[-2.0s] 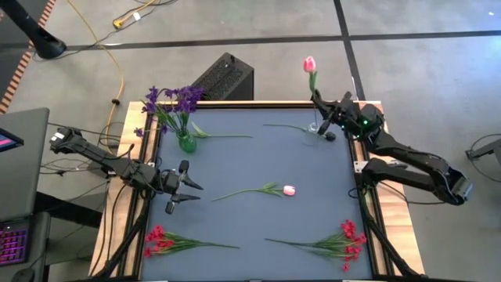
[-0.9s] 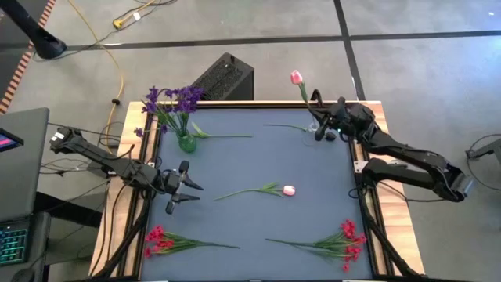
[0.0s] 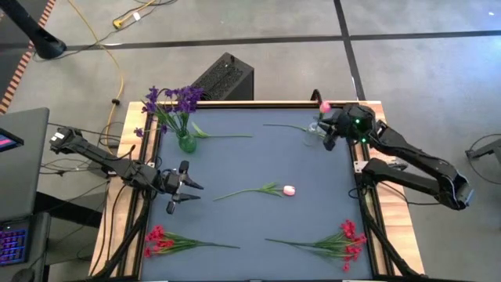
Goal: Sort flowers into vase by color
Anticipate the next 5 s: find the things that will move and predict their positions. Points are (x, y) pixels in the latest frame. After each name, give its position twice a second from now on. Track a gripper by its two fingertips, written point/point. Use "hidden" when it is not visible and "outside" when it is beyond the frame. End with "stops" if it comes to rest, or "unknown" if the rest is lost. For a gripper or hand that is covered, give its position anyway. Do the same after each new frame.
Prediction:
pink tulip: (255, 191) (255, 191) (255, 191) (255, 191) (255, 191) (255, 191) (255, 191) (255, 191) (257, 192) (270, 188) (298, 170)
robot's right gripper: (317, 125)/(320, 121) (318, 134)/(323, 127) (299, 168)/(300, 161) (287, 200)/(287, 193) (266, 210)/(266, 202) (248, 203)/(248, 195) (250, 195)/(250, 188) (251, 194)/(251, 187) (252, 196)/(252, 190) (262, 191)/(262, 191) (292, 168)/(292, 167)

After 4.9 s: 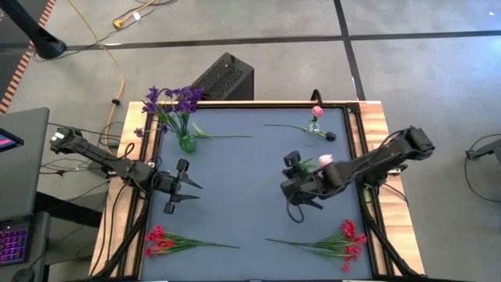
pink tulip: (291, 173) (326, 156) (343, 132) (358, 115) (362, 110) (359, 108) (357, 108) (358, 107) (351, 109) (345, 112) (338, 115)
robot's right gripper: (284, 172)/(283, 172) (318, 154)/(318, 153) (328, 135)/(328, 134) (344, 117)/(344, 116) (351, 109)/(351, 109) (343, 111)/(343, 111) (343, 109)/(343, 109) (345, 108)/(345, 108) (334, 111)/(334, 110) (333, 117)/(332, 116) (327, 120)/(327, 119)

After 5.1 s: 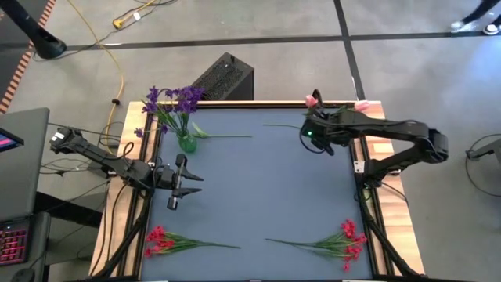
robot's left gripper: (203, 181)/(202, 189) (203, 182)/(202, 190) (203, 182)/(202, 190) (203, 182)/(202, 190) (203, 184)/(202, 192) (198, 200)/(194, 208) (200, 207)/(196, 215) (229, 201)/(226, 209) (222, 184)/(221, 192) stops
robot's right gripper: (327, 120)/(326, 120) (323, 123)/(320, 120) (320, 135)/(314, 126) (316, 157)/(311, 147) (309, 186)/(307, 174) (295, 214)/(293, 201) (289, 230)/(288, 217) (268, 226)/(268, 214) (227, 174)/(229, 164) (223, 145)/(227, 138) (233, 140)/(236, 134)

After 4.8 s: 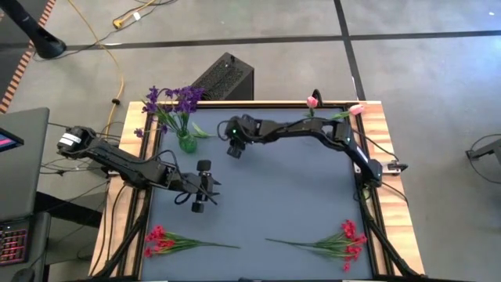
robot's left gripper: (221, 185)/(220, 193) (221, 186)/(220, 193) (221, 186)/(220, 194) (226, 191)/(225, 199) (244, 189)/(243, 196) (249, 159)/(250, 165) (244, 145)/(245, 151) (238, 137)/(240, 143) (236, 136)/(237, 141) stops
robot's right gripper: (230, 140)/(233, 133) (233, 140)/(236, 134) (232, 158)/(233, 151) (260, 207)/(258, 199) (272, 224)/(271, 215) (272, 226)/(272, 217) (271, 224)/(271, 215) (271, 220)/(271, 211) (270, 218)/(269, 209) stops

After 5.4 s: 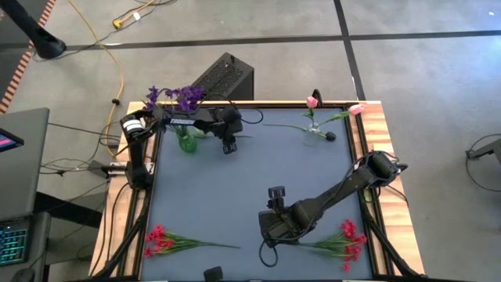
black tulip: (212, 134) (212, 136) (216, 141) (223, 152) (230, 163) (231, 165) (232, 168) (231, 172) (225, 178) (225, 181) (234, 179)
robot's left gripper: (232, 135)/(233, 140) (233, 138)/(233, 141) (239, 148)/(239, 148) (253, 160)/(253, 160) (253, 172)/(253, 172) (252, 191)/(252, 191) (254, 195)/(254, 195) (253, 193)/(253, 193) (253, 193)/(253, 193) (254, 193)/(251, 197) (233, 211)/(230, 222)
robot's right gripper: (269, 215)/(268, 206) (269, 215)/(268, 206) (270, 214)/(269, 206) (273, 209)/(272, 200) (281, 204)/(283, 195) (272, 204)/(275, 195) (259, 206)/(262, 198) (256, 204)/(258, 198) (257, 201)/(258, 200) (259, 202)/(259, 202) (264, 204)/(265, 204)

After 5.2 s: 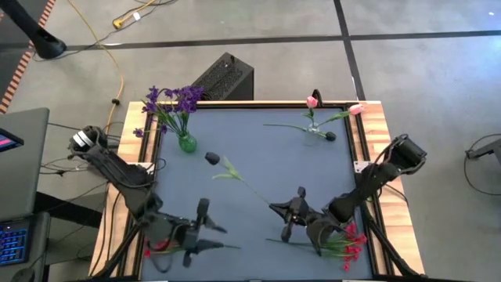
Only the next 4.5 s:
black tulip: (238, 178) (239, 178) (226, 183) (218, 176) (214, 161) (210, 165) (210, 162) (210, 164) (210, 170) (211, 173)
robot's left gripper: (227, 233)/(224, 244) (224, 221)/(222, 233) (232, 202)/(231, 214) (239, 188)/(239, 199) (240, 175)/(241, 187) (234, 166)/(235, 177) (232, 168)/(232, 180) (231, 168)/(231, 177) (231, 175)/(231, 175) (232, 167)/(232, 167)
robot's right gripper: (269, 205)/(269, 205) (271, 203)/(271, 202) (257, 212)/(257, 211) (246, 200)/(246, 200) (242, 186)/(242, 185) (242, 180)/(242, 180) (242, 179)/(242, 178) (242, 180)/(242, 179) (242, 182)/(242, 180) (241, 193)/(242, 177)

